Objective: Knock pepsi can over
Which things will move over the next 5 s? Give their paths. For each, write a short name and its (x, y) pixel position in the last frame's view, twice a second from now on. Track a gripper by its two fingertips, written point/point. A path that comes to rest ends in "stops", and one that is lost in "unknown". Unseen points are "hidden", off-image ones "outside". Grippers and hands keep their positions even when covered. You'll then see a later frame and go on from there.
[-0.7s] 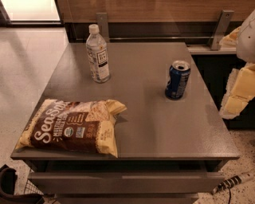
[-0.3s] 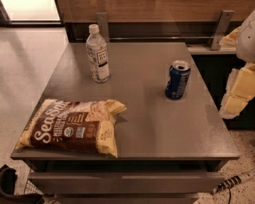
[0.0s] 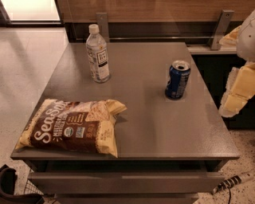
robot gripper: (223, 113)/(220, 41) (219, 103)/(219, 39) (213, 99)/(219, 44) (207, 101)/(217, 52) (202, 103)/(213, 57) (195, 103)/(206, 60) (187, 103)/(197, 64) (181, 102)/(190, 66) (177, 99)/(185, 68) (172, 90)/(179, 73) (171, 89)/(177, 74)

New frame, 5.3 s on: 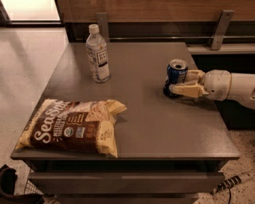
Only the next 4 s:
blue pepsi can: (176, 78) (175, 75) (174, 70) (171, 71) (172, 76) (173, 81) (174, 85) stops
robot gripper: (171, 88)/(177, 74) (171, 85)/(176, 71) (171, 80)/(175, 67) (169, 81)/(172, 67) (170, 85)/(172, 71) (172, 91)/(174, 75) (173, 94)/(175, 78) stops

